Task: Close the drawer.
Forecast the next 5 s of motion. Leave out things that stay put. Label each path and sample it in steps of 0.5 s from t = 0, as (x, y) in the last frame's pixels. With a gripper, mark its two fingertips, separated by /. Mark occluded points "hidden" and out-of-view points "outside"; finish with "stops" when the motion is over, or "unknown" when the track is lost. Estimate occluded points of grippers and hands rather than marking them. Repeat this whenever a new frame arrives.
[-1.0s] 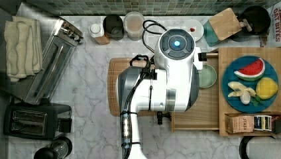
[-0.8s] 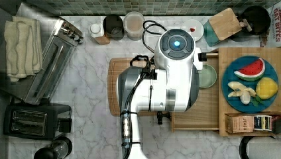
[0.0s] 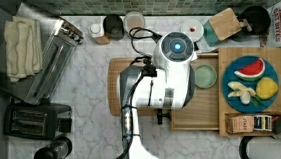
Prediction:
wooden drawer with black handle: (195, 91) (195, 91) (195, 91) (195, 91) (195, 91) (195, 91) (196, 91) (204, 91) (220, 91) (235, 91) (241, 91)
small green bowl: (204, 76) (204, 76) (204, 76) (204, 76) (204, 76) (204, 76) (206, 76) (212, 76) (227, 76) hidden hidden
gripper: (161, 70)/(157, 68) (152, 78)/(147, 77) (144, 81)/(140, 81) (138, 77)/(135, 77) (139, 79)/(136, 79) (141, 81)/(138, 81) (150, 83)/(147, 83) (163, 83)/(160, 83) (181, 84)/(178, 84) (198, 85)/(195, 85) (203, 84)/(200, 84)

